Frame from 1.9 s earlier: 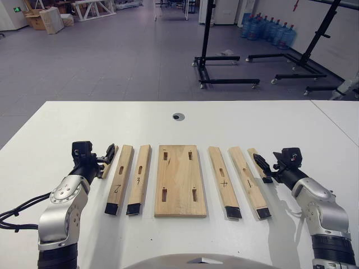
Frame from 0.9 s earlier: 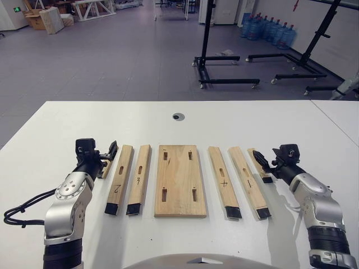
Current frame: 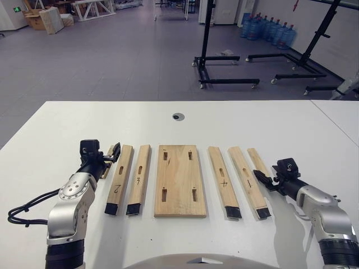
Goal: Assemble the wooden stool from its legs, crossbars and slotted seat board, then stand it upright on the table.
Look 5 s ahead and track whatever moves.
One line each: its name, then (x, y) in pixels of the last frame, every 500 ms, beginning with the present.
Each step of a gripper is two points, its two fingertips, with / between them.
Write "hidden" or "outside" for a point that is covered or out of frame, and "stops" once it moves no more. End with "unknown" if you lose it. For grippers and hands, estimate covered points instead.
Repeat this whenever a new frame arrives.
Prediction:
short wooden crossbar: (260, 165) (260, 165) (263, 163) (223, 131) (188, 106) (177, 112) (172, 115) (172, 114) (169, 115) stops
left gripper: (97, 143)/(119, 142) (99, 143)/(121, 143) (100, 140)/(122, 140) (138, 116)/(151, 116) (169, 97)/(174, 97) (170, 96)/(176, 96) (170, 97)/(176, 97) (171, 99)/(177, 99) (175, 98)/(181, 98) (173, 97)/(178, 97) (172, 100)/(176, 100)
right gripper: (254, 170)/(272, 166) (255, 168)/(266, 165) (260, 166)/(270, 164) (220, 137)/(230, 132) (186, 115)/(196, 108) (176, 121)/(186, 115) (171, 125)/(181, 117) (172, 124)/(181, 117) (169, 124)/(179, 118) stops

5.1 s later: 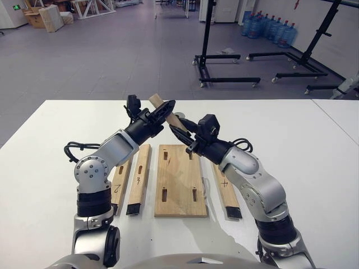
short wooden crossbar: (169, 115) (153, 119) (135, 134) (116, 150) (110, 156) (112, 157) (110, 157) (107, 157) stops
wooden leg marked 2: (120, 179) (120, 179) (120, 179) (120, 178) (119, 178) (117, 178) (115, 178) stops
left gripper: (172, 101)/(175, 101) (155, 104)/(158, 104) (134, 121)/(138, 120) (113, 137)/(118, 136) (106, 144)/(111, 143) (108, 144)/(114, 144) (104, 145)/(115, 143) (96, 145)/(115, 142) (89, 91)/(105, 91) (85, 93)/(101, 92) (83, 122)/(96, 122)
right gripper: (169, 125)/(178, 118) (179, 143)/(191, 131) (187, 139)/(201, 129) (195, 136)/(211, 127) (197, 135)/(213, 127) (195, 136)/(211, 128) (193, 137)/(210, 128) (193, 137)/(209, 128) (190, 137)/(207, 128) (194, 136)/(210, 128) (206, 134)/(223, 127)

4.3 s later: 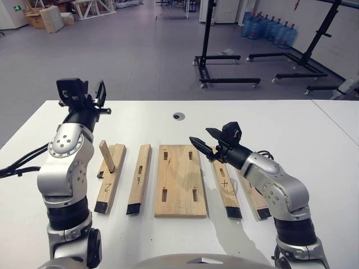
short wooden crossbar: (107, 156) (107, 157) (108, 157) (108, 157) (108, 157) (108, 157) (108, 157) (108, 146) (123, 106) (147, 72) (153, 75)
wooden leg marked 2: (112, 178) (112, 177) (112, 177) (113, 177) (113, 177) (113, 177) (113, 177) (115, 165) (143, 124) (182, 87) (187, 89)
left gripper: (86, 81)/(103, 81) (84, 110)/(98, 110) (82, 139)/(94, 139) (80, 168)/(89, 169) (96, 173)/(116, 177) (102, 173)/(122, 184) (103, 173)/(119, 188) (104, 166)/(118, 176) (131, 139)/(143, 141) (168, 115)/(174, 116) (172, 118)/(178, 118)
right gripper: (189, 137)/(205, 128) (201, 135)/(218, 128) (213, 133)/(230, 127) (224, 132)/(243, 126) (215, 133)/(233, 127) (209, 133)/(227, 127) (207, 131)/(225, 126) (207, 129)/(225, 124) (217, 94)/(225, 97) (223, 51)/(216, 66) (209, 54)/(200, 75)

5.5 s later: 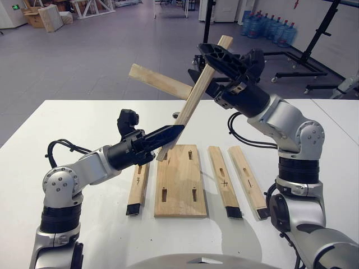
short wooden crossbar: (162, 82) (163, 83) (164, 83) (178, 88) (183, 103) (187, 118) (183, 132) (183, 134) (182, 138) (180, 143) (177, 143)
wooden leg marked 2: (195, 98) (196, 98) (197, 99) (207, 100) (212, 111) (217, 122) (211, 135) (211, 137) (210, 140) (207, 143) (203, 143)
slotted wooden seat board: (179, 180) (179, 180) (179, 180) (179, 180) (179, 180) (179, 180) (179, 180) (179, 181) (178, 186) (173, 195) (169, 196)
left gripper: (178, 125)/(185, 126) (180, 126)/(186, 127) (181, 126)/(187, 127) (176, 116)/(181, 116) (159, 121)/(164, 121) (143, 127)/(148, 126) (147, 129)/(152, 129) (150, 131)/(155, 130) (152, 131)/(157, 131) stops
right gripper: (197, 45)/(188, 69) (195, 52)/(187, 72) (194, 63)/(189, 73) (201, 73)/(200, 77) (201, 99)/(203, 93) (201, 124)/(205, 109) (196, 138)/(199, 123) (196, 141)/(199, 126) (196, 143)/(197, 129) (194, 144)/(195, 132) (190, 143)/(191, 132)

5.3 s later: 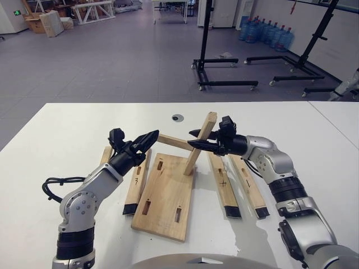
wooden leg marked 1: (249, 182) (249, 182) (249, 182) (249, 183) (250, 184) (260, 182) (260, 182) (259, 180) (246, 121) (212, 48) (181, 62)
left gripper: (154, 131)/(159, 131) (154, 132)/(160, 131) (129, 114)/(135, 113) (84, 83)/(92, 81) (91, 90)/(98, 88) (97, 93)/(103, 91) (98, 96)/(104, 93) (99, 96)/(105, 94) (115, 79)/(123, 79) (139, 51)/(148, 50) (155, 55)/(157, 45)
right gripper: (187, 142)/(189, 132) (189, 159)/(195, 147) (217, 168)/(225, 156) (242, 176)/(261, 169) (240, 177)/(258, 173) (247, 174)/(265, 168) (247, 183)/(263, 177) (252, 185)/(265, 178) (241, 127)/(253, 121) (209, 66)/(220, 61) (185, 97)/(196, 88)

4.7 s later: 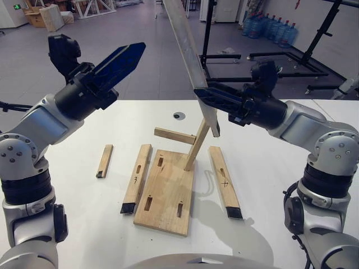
short wooden crossbar: (176, 136) (176, 136) (176, 136) (176, 136) (176, 136) (176, 136) (176, 136) (176, 136) (177, 136) (186, 131) (194, 125)
wooden leg marked 2: (200, 138) (200, 138) (200, 138) (200, 138) (200, 138) (200, 138) (200, 138) (200, 138) (201, 138) (208, 130) (214, 120)
wooden leg marked 1: (192, 59) (174, 64) (172, 68) (162, 74) (158, 74) (160, 76) (137, 81) (97, 54) (108, 63) (111, 73) (115, 79)
wooden leg marked 4: (224, 182) (224, 182) (224, 182) (224, 182) (224, 182) (224, 182) (224, 182) (224, 182) (224, 182) (226, 182) (236, 179)
slotted wooden seat board: (168, 192) (168, 192) (168, 192) (168, 192) (168, 192) (168, 192) (168, 192) (168, 192) (167, 192) (190, 185) (206, 175)
left gripper: (137, 48)/(145, 44) (167, 60)/(164, 46) (166, 74)/(174, 55) (180, 59)/(178, 45) (181, 60)/(179, 50) (182, 62)/(182, 55) (150, 59)/(151, 56) (105, 31)/(107, 29) (116, 41)/(118, 39) (120, 51)/(122, 49) (123, 58)/(125, 57)
right gripper: (194, 90)/(205, 82) (179, 101)/(190, 92) (175, 105)/(186, 95) (168, 115)/(178, 103) (164, 115)/(174, 104) (165, 115)/(176, 104) (202, 180)/(199, 154) (162, 214)/(159, 175) (159, 216)/(151, 182) (190, 208)/(180, 176) (215, 195)/(201, 167)

